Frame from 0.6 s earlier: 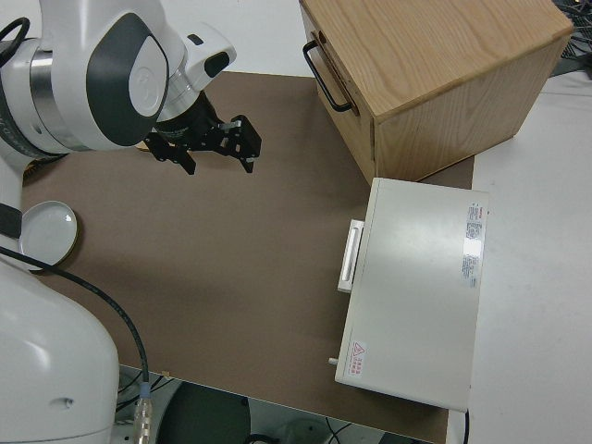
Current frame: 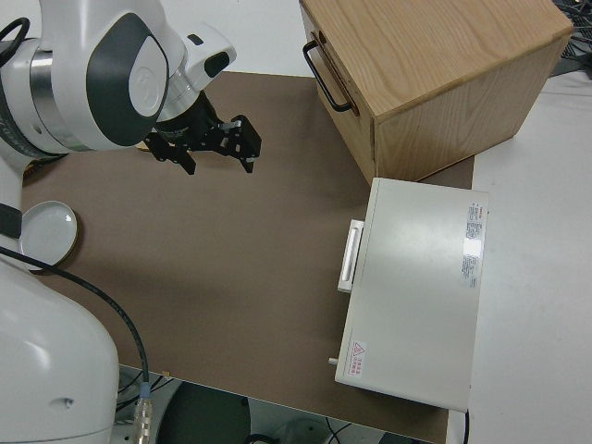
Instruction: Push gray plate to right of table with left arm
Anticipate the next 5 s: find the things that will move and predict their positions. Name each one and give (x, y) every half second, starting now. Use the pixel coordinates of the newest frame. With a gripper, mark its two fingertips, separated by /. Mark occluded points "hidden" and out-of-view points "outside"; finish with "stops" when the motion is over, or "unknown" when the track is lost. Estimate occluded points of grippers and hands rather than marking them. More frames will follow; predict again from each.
gray plate: (47, 236) (47, 236) (47, 236) (47, 236) (47, 236) (47, 236) (47, 236) (48, 234) (48, 230) (49, 226) (62, 229)
left gripper: outside outside outside outside outside outside outside outside outside (22, 221)/(24, 217) (34, 226)/(37, 222)

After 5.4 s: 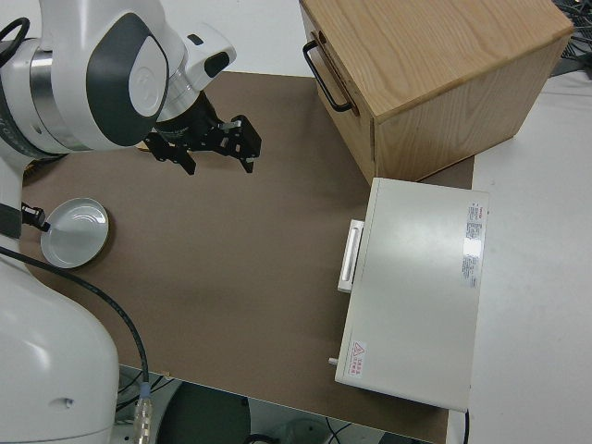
gray plate: (75, 233) (102, 242) (129, 251) (160, 258) (174, 260) (178, 259) stops
left gripper: (46, 230)/(49, 226) (71, 241)/(74, 236) (96, 251)/(99, 246) (127, 258)/(129, 253) (140, 258)/(143, 252) (145, 253)/(147, 248) (149, 250)/(151, 245) outside outside outside outside

